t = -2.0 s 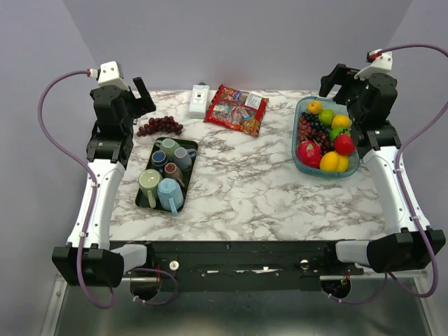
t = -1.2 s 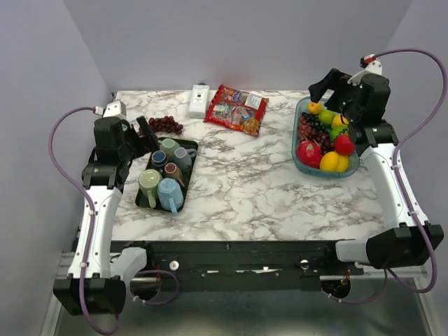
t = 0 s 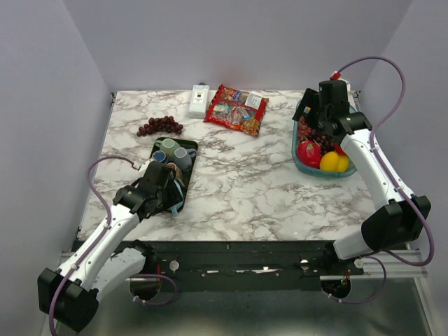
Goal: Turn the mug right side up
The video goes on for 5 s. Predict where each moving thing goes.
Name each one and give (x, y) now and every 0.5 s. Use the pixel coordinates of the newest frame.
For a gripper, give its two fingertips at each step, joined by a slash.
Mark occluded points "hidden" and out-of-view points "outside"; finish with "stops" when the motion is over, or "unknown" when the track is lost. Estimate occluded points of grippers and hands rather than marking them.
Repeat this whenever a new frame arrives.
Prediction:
light blue mug: (170, 195) (170, 195) (170, 195) (170, 195) (189, 162) (233, 90) (254, 55) (260, 52) (257, 52) (253, 64) (263, 106)
robot's left gripper: (165, 206)/(181, 198) (169, 204)/(179, 199) (174, 202)/(177, 201) (173, 203)/(177, 202) (187, 172)/(191, 171) (229, 103)/(232, 103) (247, 69)/(250, 70) (254, 68)/(256, 68) (252, 69)/(254, 69) (238, 83)/(254, 87) (200, 111)/(225, 115)
robot's right gripper: (297, 115)/(320, 124) (298, 120)/(321, 130) (299, 121)/(322, 131) (300, 122)/(323, 131) (289, 114)/(310, 122) (263, 110)/(273, 112) (256, 97)/(258, 94) (258, 80)/(254, 78) (255, 77)/(255, 77) (255, 83)/(255, 83) (276, 114)/(277, 114)

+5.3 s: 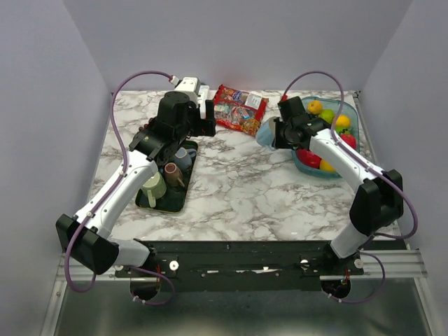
light blue mug: (270, 134) (278, 139) stops
large light green mug: (152, 185) (152, 185) (152, 185) (152, 185) (152, 185) (152, 185) (152, 185) (152, 185) (152, 185) (153, 185) (148, 167)
robot's left gripper: (190, 119)/(215, 121) (186, 126)/(211, 128) (184, 127)/(209, 129) (177, 135)/(202, 136) (151, 174)/(176, 168) (145, 196)/(168, 186) (149, 196)/(168, 189) (157, 198)/(166, 195) (157, 196)/(165, 193) (158, 195)/(161, 193) (150, 179)/(152, 178)
robot's right gripper: (277, 145)/(278, 145) (284, 150)/(285, 150) (281, 149)/(286, 149) (271, 147)/(291, 146) (266, 126)/(289, 126) (260, 128)/(283, 128) (261, 136)/(284, 136) stops

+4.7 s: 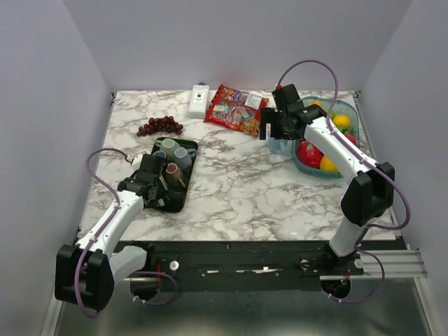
large light green mug: (153, 185) (145, 158) (198, 104) (225, 71) (230, 59) (233, 55) (232, 59) (246, 89) (251, 131) (255, 140) (255, 140)
robot's left gripper: (157, 195)/(159, 193) (147, 166)/(149, 164) (200, 116)/(203, 115) (222, 86)/(223, 86) (225, 77)/(227, 77) (228, 75)/(230, 75) (227, 78)/(232, 78) (198, 108)/(219, 108) (180, 120)/(204, 118) (176, 125)/(200, 122) (173, 137)/(196, 134)
robot's right gripper: (262, 137)/(284, 138) (258, 129)/(280, 130) (233, 114)/(246, 111) (226, 105)/(234, 102) (227, 87)/(229, 88) (229, 82)/(229, 83) (230, 86)/(230, 86) (248, 110)/(249, 110) (258, 145)/(260, 145) (260, 151)/(262, 150) (259, 153)/(262, 153)

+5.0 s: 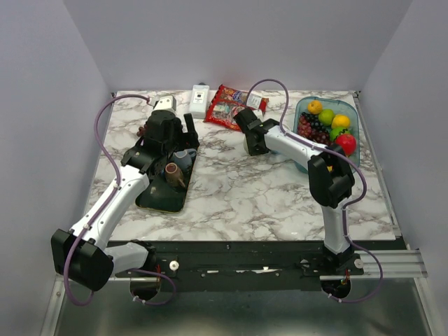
brown striped mug: (174, 174) hidden hidden hidden hidden hidden hidden hidden hidden (197, 129) (221, 88)
robot's left gripper: (172, 138)/(196, 134) (163, 149)/(188, 144) (163, 177)/(186, 169) (170, 186)/(184, 176) (170, 185)/(179, 179) (170, 184)/(176, 181) (172, 181)/(175, 179) (174, 180)/(174, 180) (174, 175)/(175, 175) (197, 140)/(198, 139) (219, 99)/(219, 99)
robot's right gripper: (258, 153)/(262, 152) (249, 146)/(266, 144) (251, 132)/(271, 132) (256, 139)/(276, 138) (258, 142)/(278, 141) (258, 141)/(278, 140) (258, 141)/(278, 140) (259, 141)/(278, 140) (252, 138)/(271, 138) (229, 135)/(245, 135) (220, 119)/(230, 118)

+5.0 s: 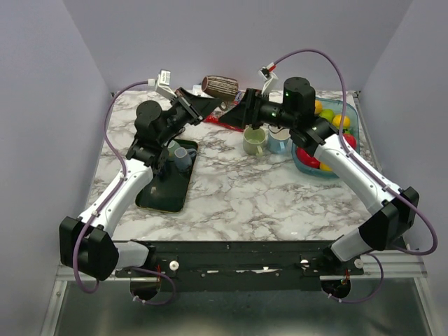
brown striped mug: (221, 88) (223, 77) (221, 76) (222, 82) (231, 102) (225, 132) hidden hidden (232, 141) stops
robot's left gripper: (219, 99)/(219, 99) (223, 91)/(223, 91) (223, 90)/(223, 90) (222, 97)/(225, 95) (194, 125)/(211, 121) (166, 145)/(188, 137) (160, 154)/(183, 145) (159, 157)/(182, 149) (158, 159)/(181, 151) (155, 173)/(175, 168) (151, 171)/(167, 171)
robot's right gripper: (220, 119)/(230, 118) (221, 99)/(225, 99) (223, 98)/(223, 98) (224, 102)/(224, 102) (234, 116)/(234, 116) (229, 147)/(229, 147) (236, 153)/(236, 153) (233, 156)/(238, 155) (225, 151)/(242, 148) (232, 128)/(251, 127) (242, 126)/(261, 126)

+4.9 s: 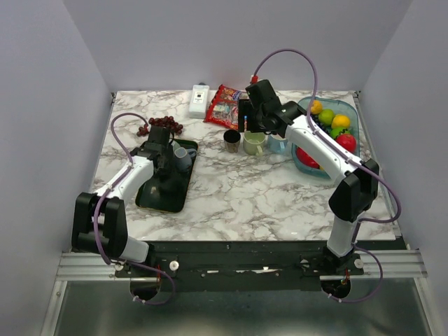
dark blue mug: hidden hidden hidden hidden hidden hidden (177, 116) (200, 82) (209, 77) (214, 80) (245, 106)
robot's left gripper: (152, 172)/(168, 171) (159, 172)/(168, 172) (158, 170)/(170, 169) (161, 168)/(165, 168) (161, 169)/(164, 168) (160, 163)/(162, 163) (179, 126)/(181, 126) (200, 93)/(201, 93) (212, 92)/(213, 91) (218, 94)/(218, 94) (205, 107)/(216, 106)
robot's right gripper: (240, 127)/(260, 126) (247, 124)/(266, 124) (247, 125)/(265, 125) (245, 128)/(263, 128) (244, 129)/(262, 129) (241, 130)/(258, 130) (222, 119)/(237, 118) (212, 100)/(220, 96) (212, 91)/(217, 86) (216, 86)/(216, 86) (242, 105)/(242, 105)

